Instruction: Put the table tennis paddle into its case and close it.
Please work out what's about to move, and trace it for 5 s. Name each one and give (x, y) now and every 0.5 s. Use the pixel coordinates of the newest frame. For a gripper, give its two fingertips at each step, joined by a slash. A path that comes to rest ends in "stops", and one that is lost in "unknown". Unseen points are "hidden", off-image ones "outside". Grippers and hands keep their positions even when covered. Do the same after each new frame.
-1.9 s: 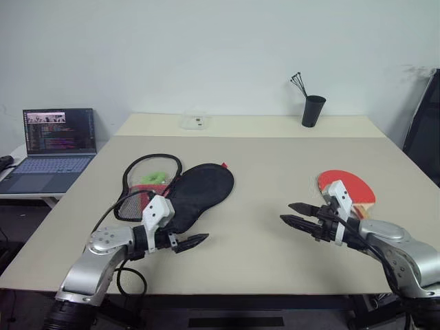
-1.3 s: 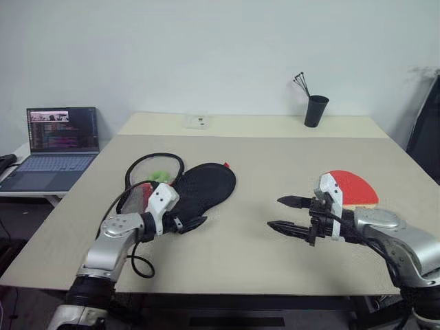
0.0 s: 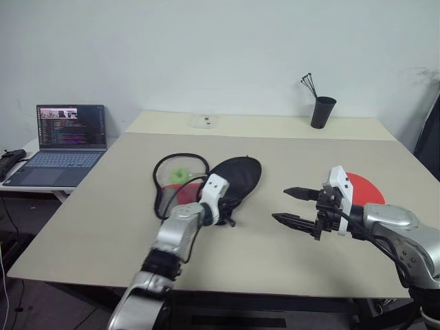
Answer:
red and black paddle case: (206, 186) (243, 179) (241, 181) (243, 180) (241, 180) (239, 183) (243, 188) (248, 187) stops
red table tennis paddle: (360, 199) (357, 197) (351, 196) (352, 196) (350, 195) (348, 195) stops
green ring zipper pull: (180, 176) (217, 168) (214, 168) (215, 168) (214, 168) (212, 169) (215, 170) (220, 171) stops
left gripper: (241, 199)/(239, 198) (278, 190)/(275, 189) (263, 196)/(252, 188) (208, 193)/(197, 181) (205, 200)/(197, 185) (210, 206)/(202, 190) (217, 215)/(211, 197) (225, 218)/(218, 199) (235, 216)/(229, 196) (246, 214)/(241, 194) (255, 212)/(250, 192)
right gripper: (272, 214)/(283, 191) (284, 212)/(298, 188) (289, 208)/(305, 188) (272, 197)/(294, 181) (259, 196)/(276, 180) (258, 200)/(273, 185) (275, 204)/(286, 189) (287, 196)/(302, 175) (304, 193)/(325, 171) (328, 204)/(347, 183) (342, 210)/(360, 190)

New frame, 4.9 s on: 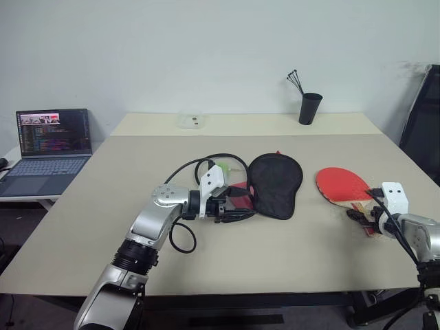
red table tennis paddle: (346, 193) (345, 190) (334, 178) (274, 170) (273, 172) (272, 174) (272, 175) (269, 177) stops
left gripper: (255, 212)/(250, 192) (253, 213)/(248, 193) (245, 213)/(239, 193) (232, 210)/(225, 192) (232, 210)/(225, 192) (230, 211)/(223, 193) (228, 211)/(220, 194) (227, 212)/(220, 195) (227, 212)/(220, 195) (211, 205)/(203, 190) (197, 200)/(193, 196)
right gripper: (346, 212)/(365, 192) (345, 207)/(359, 193) (335, 195)/(346, 187) (273, 189)/(282, 184) (269, 190)/(278, 185) (266, 192)/(276, 186) (264, 196)/(275, 188) (262, 197)/(273, 190) (260, 196)/(270, 185) (252, 195)/(269, 178) (261, 197)/(278, 178)

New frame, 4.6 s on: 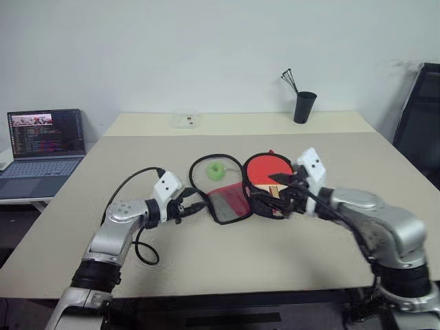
red and black paddle case: (243, 187) (241, 187) (247, 186) (258, 183) (271, 184) (266, 184) (268, 185) (262, 185) (254, 187) (243, 210) (251, 234)
red table tennis paddle: (270, 178) (268, 178) (274, 179) (275, 179) (272, 178) (268, 178) (269, 178) (262, 179) (254, 181) (243, 203) (250, 223)
green ring zipper pull: (216, 171) (214, 171) (219, 170) (221, 170) hidden (213, 171) (214, 171) (210, 172) (205, 173) (208, 176) (213, 188)
left gripper: (208, 203)/(199, 189) (195, 199)/(191, 198) (206, 192)/(203, 190) (233, 176)/(231, 174) (265, 164)/(262, 162) (236, 174)/(234, 172) (219, 177)/(217, 175) (219, 177)/(217, 175) (204, 204)/(202, 201) (199, 237)/(197, 234) (209, 250)/(207, 247)
right gripper: (250, 195)/(269, 177) (263, 197)/(280, 178) (269, 200)/(286, 181) (281, 199)/(299, 181) (293, 191)/(312, 177) (287, 183)/(306, 174) (278, 190)/(297, 173) (268, 192)/(281, 181) (262, 196)/(270, 191) (250, 218)/(255, 217) (262, 241)/(266, 241)

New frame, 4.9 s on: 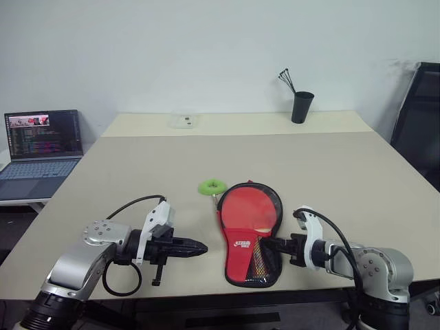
red and black paddle case: (250, 233) (254, 237) (254, 238) (252, 238) (255, 238) (254, 238) (253, 237) (253, 237) (254, 237) (255, 237) (259, 239)
red table tennis paddle: (250, 223) (254, 226) (254, 227) (251, 227) (255, 227) (254, 227) (253, 226) (253, 225) (254, 225) (255, 226) (258, 228)
green ring zipper pull: (212, 187) (214, 190) (214, 190) (211, 191) (214, 190) (214, 190) (209, 188) (210, 188) (227, 173) hidden hidden
left gripper: (208, 250)/(206, 247) (211, 250)/(209, 247) (210, 249)/(208, 246) (199, 206)/(197, 204) (198, 188)/(188, 181) (224, 192)/(207, 184) (218, 192)/(211, 188) (218, 192)/(215, 189) (232, 177)/(229, 174) (253, 177)/(250, 174) (277, 186)/(275, 184)
right gripper: (261, 240)/(265, 240) (265, 245)/(269, 245) (279, 237)/(285, 234) (258, 205)/(273, 190) (228, 224)/(242, 202) (225, 228)/(241, 206) (224, 224)/(241, 204) (230, 225)/(246, 206) (234, 229)/(251, 210) (236, 240)/(253, 218) (237, 244)/(255, 224)

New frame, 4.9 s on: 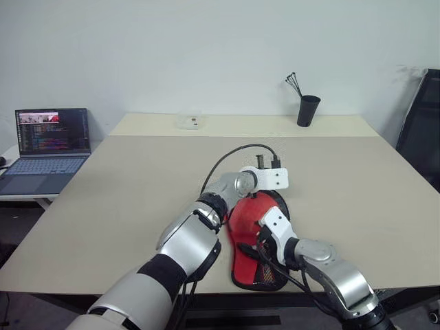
green ring zipper pull: hidden hidden (285, 196) (286, 196) (286, 196) (287, 196) (293, 200) (300, 203) (308, 207) (312, 245) (314, 285)
left gripper: (274, 185)/(272, 182) (290, 192)/(288, 189) (299, 191)/(290, 185) (292, 197)/(280, 186) (279, 205)/(268, 189) (267, 213)/(256, 192) (269, 217)/(258, 195) (270, 221)/(260, 199) (271, 225)/(262, 203) (274, 228)/(265, 205) (277, 230)/(269, 207)
right gripper: (237, 244)/(255, 223) (234, 246)/(252, 225) (231, 247)/(249, 226) (244, 234)/(261, 215) (261, 217)/(278, 202) (277, 199)/(294, 188) (283, 203)/(295, 194) (291, 206)/(299, 199) (300, 208)/(304, 205) (304, 249)/(308, 243) (306, 291)/(310, 285)

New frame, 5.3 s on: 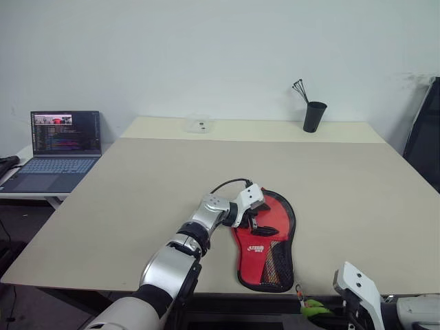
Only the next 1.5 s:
red and black paddle case: (264, 240) (261, 239) (257, 238) (255, 237)
red table tennis paddle: (264, 230) (261, 229) (257, 227) (255, 227)
green ring zipper pull: (315, 309) (300, 311) (284, 307) (275, 307)
left gripper: (279, 232)/(271, 208) (273, 225)/(263, 201) (263, 216)/(253, 192) (249, 210)/(241, 186)
right gripper: (307, 317)/(311, 311) (302, 285)/(309, 272) (298, 237)/(304, 226) (294, 206)/(299, 198)

